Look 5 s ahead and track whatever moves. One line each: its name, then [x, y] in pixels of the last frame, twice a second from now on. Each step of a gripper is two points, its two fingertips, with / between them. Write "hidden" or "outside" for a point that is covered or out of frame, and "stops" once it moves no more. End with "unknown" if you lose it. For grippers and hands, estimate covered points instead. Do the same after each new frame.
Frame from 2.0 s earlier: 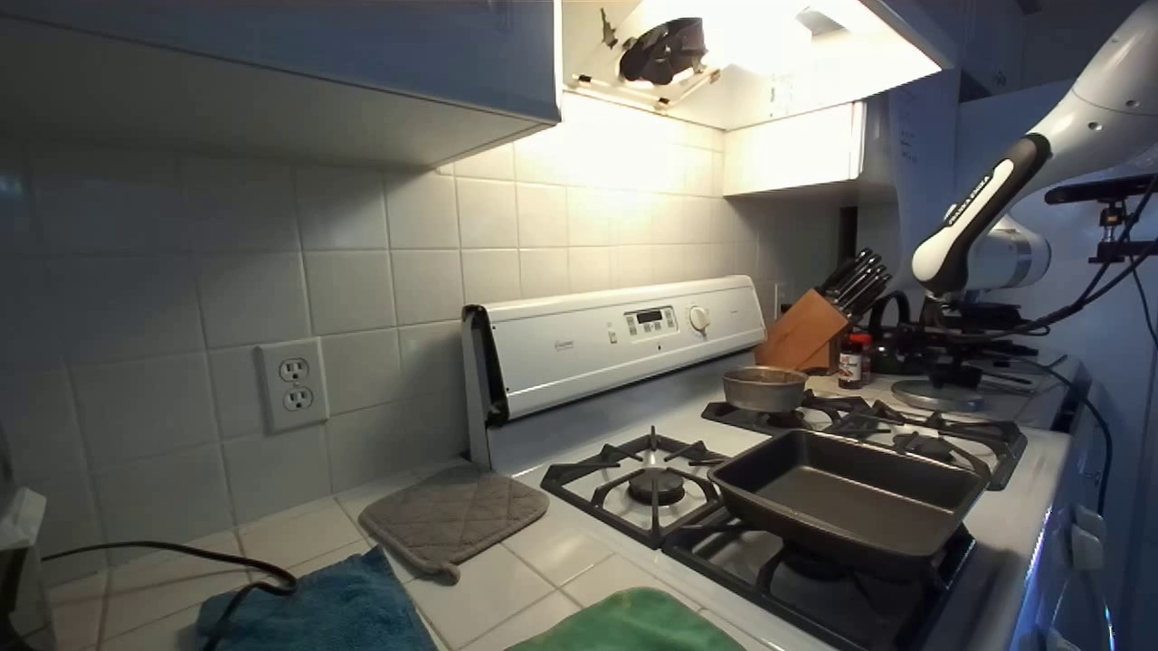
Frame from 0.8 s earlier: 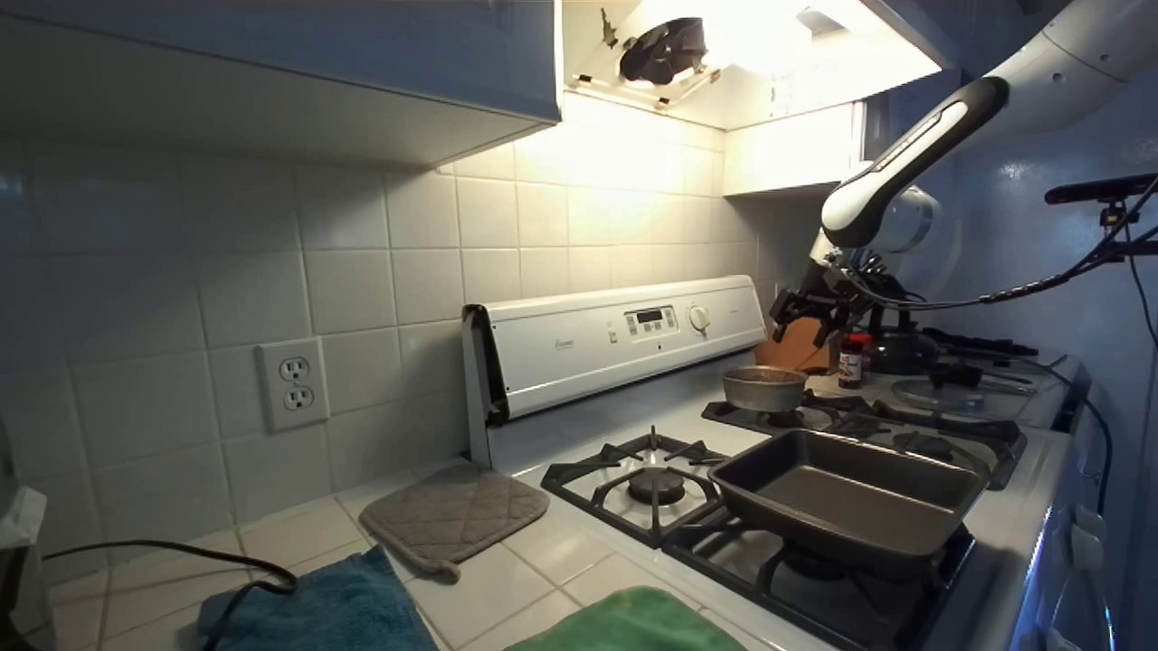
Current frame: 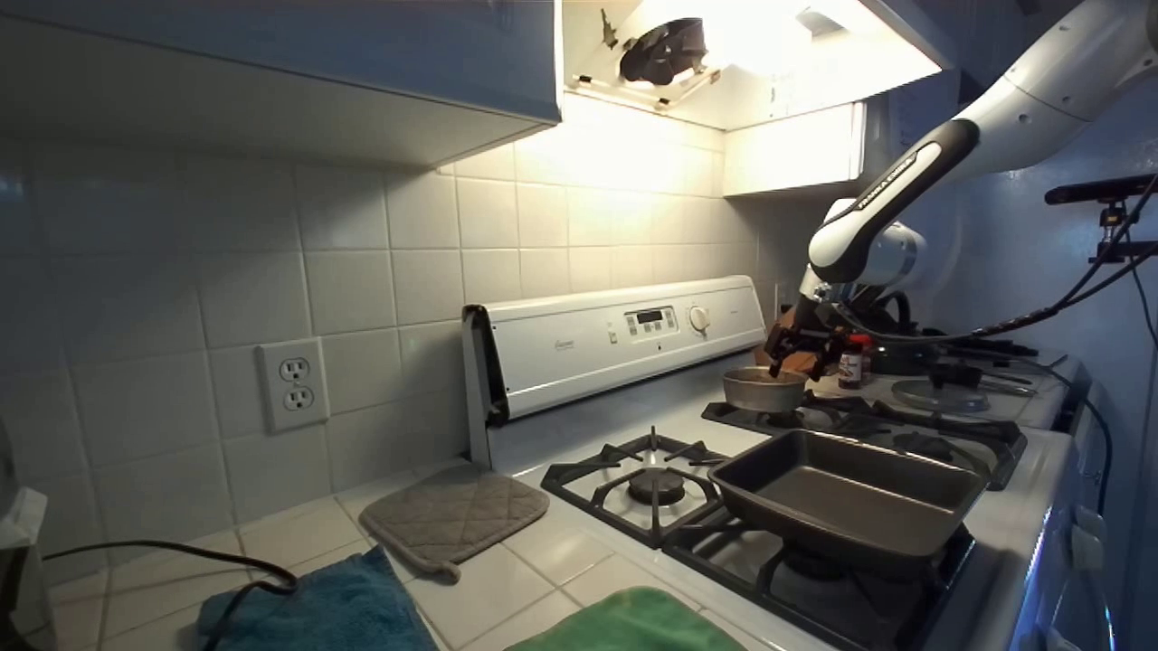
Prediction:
small metal pot: [764, 389] [764, 389] [761, 391] [760, 394] [762, 393] [772, 389] [788, 383] [830, 385] [872, 387] [902, 389] [909, 397]
gripper: [813, 380]/[775, 378] [815, 389]/[778, 386] [803, 395]/[787, 394] [795, 396]/[793, 396] [795, 396]/[793, 396] [801, 391]/[799, 391] [818, 385]/[816, 385] [844, 387]/[843, 387] [881, 385]/[880, 385] [906, 386]/[906, 386] [909, 393]/[909, 394]

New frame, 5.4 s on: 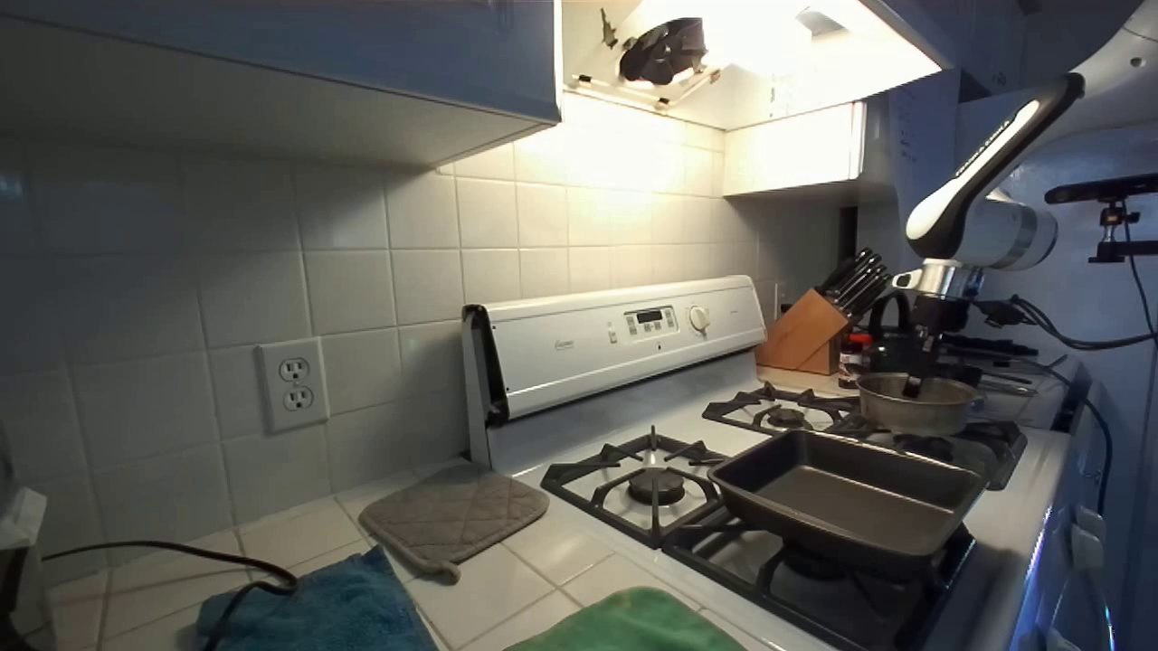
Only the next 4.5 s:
gripper: [912, 397]/[912, 398] [912, 399]/[911, 399] [911, 399]/[911, 400] [912, 401]/[911, 401] [914, 401]/[914, 401] [918, 403]/[918, 403] [934, 416]/[930, 417] [934, 403]/[922, 405] [931, 380]/[914, 380] [921, 369]/[889, 367]

